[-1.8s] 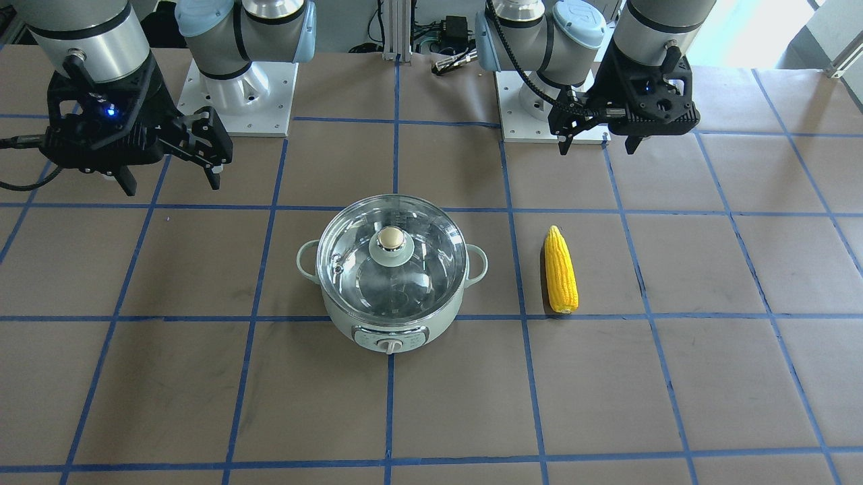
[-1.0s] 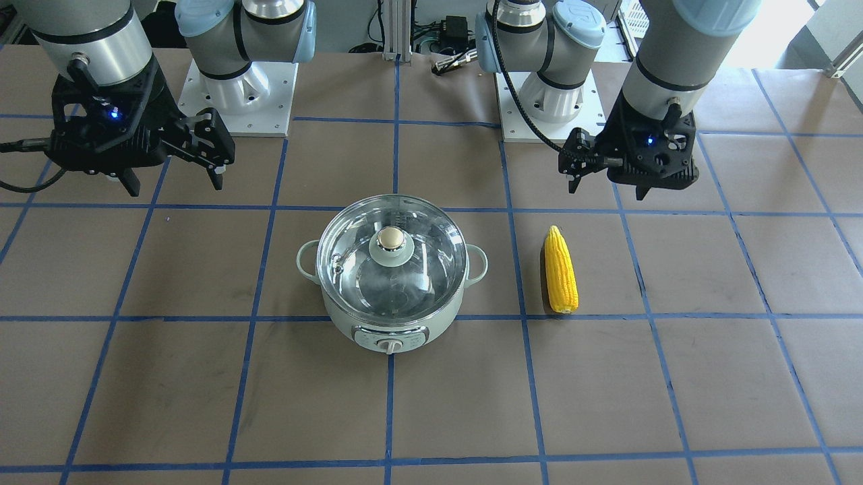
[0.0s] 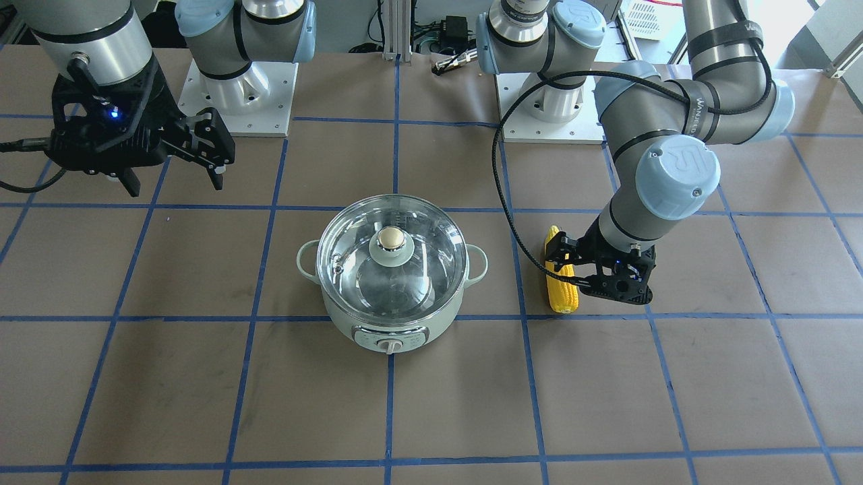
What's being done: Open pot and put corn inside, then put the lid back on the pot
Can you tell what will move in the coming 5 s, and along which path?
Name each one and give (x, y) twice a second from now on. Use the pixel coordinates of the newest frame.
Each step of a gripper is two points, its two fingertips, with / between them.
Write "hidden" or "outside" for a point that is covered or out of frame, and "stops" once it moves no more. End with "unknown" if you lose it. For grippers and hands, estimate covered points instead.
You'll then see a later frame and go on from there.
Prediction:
yellow corn cob: (560, 269) (560, 269) (560, 269) (560, 269) (560, 269) (560, 269) (560, 269) (576, 270) (595, 264) (622, 228) (633, 206)
robot's left gripper: (611, 276)/(559, 267) (625, 283)/(575, 278) (610, 288)/(564, 285) (597, 292)/(552, 288) (592, 292)/(548, 288) (583, 285)/(542, 281) (570, 284)/(550, 282) (576, 284)/(555, 287) (609, 280)/(592, 284) (657, 238)/(636, 242) (642, 215)/(618, 217)
robot's right gripper: (218, 189)/(141, 194) (217, 189)/(140, 195) (217, 190)/(140, 196) (215, 191)/(138, 196) (213, 188)/(136, 192) (217, 182)/(141, 187) (216, 183)/(140, 187) (214, 187)/(137, 190) (301, 206)/(232, 205) (405, 222)/(347, 222) (418, 232)/(365, 231)

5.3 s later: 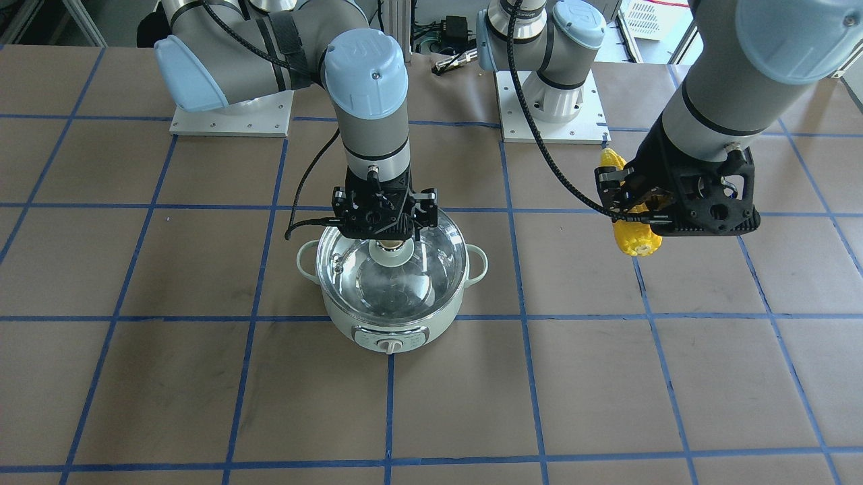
yellow corn cob: (628, 203) (628, 210) (623, 215) (604, 220) (584, 224) (515, 238) (437, 253) (403, 262) (395, 266) (387, 271) (380, 273)
glass pot lid with knob: (392, 256) (392, 256) (386, 255) (362, 250) (338, 245) (294, 233) (245, 220) (227, 215) stops
robot's left gripper: (640, 216)/(616, 216) (643, 223)/(618, 224) (639, 228)/(615, 228) (632, 231)/(607, 231) (605, 237)/(581, 236) (516, 233)/(492, 230) (435, 249)/(413, 244) (413, 275)/(392, 270) (410, 274)/(390, 269) (437, 278)/(386, 267) (489, 265)/(428, 255)
robot's right gripper: (416, 240)/(366, 239) (415, 254)/(368, 251) (409, 256)/(372, 254) (404, 257)/(375, 254) (366, 240)/(334, 237) (256, 219)/(221, 215) (242, 210)/(206, 207) (240, 209)/(205, 206) stops

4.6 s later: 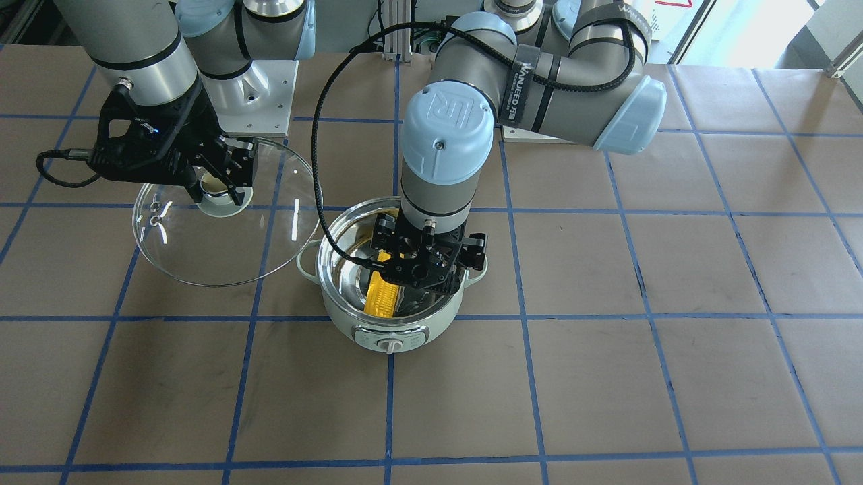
glass pot lid with knob: (225, 212) (224, 212) (253, 212) (309, 223) (376, 243) (383, 246) (389, 248) stops
robot's left gripper: (455, 272)/(398, 261) (520, 268)/(457, 260) (623, 255)/(557, 252) (641, 235)/(573, 233) (641, 232)/(573, 231) (640, 233)/(573, 231) (639, 235)/(573, 233) (639, 235)/(572, 233) (639, 235)/(572, 233) (638, 235)/(571, 234) (627, 240)/(560, 238)
robot's right gripper: (240, 204)/(204, 201) (237, 204)/(201, 201) (248, 203)/(212, 199) (342, 215)/(310, 211) (389, 239)/(358, 235) (400, 242)/(371, 239) (405, 242)/(375, 239) (409, 244)/(380, 242) stops

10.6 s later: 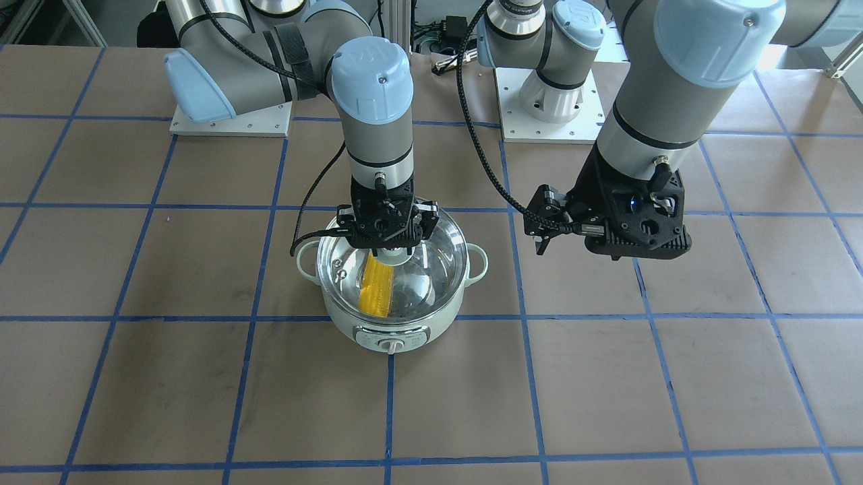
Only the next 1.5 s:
robot's right gripper: (406, 255)/(376, 256) (402, 233)/(343, 233) (284, 186)/(214, 179) (235, 158)/(162, 154)

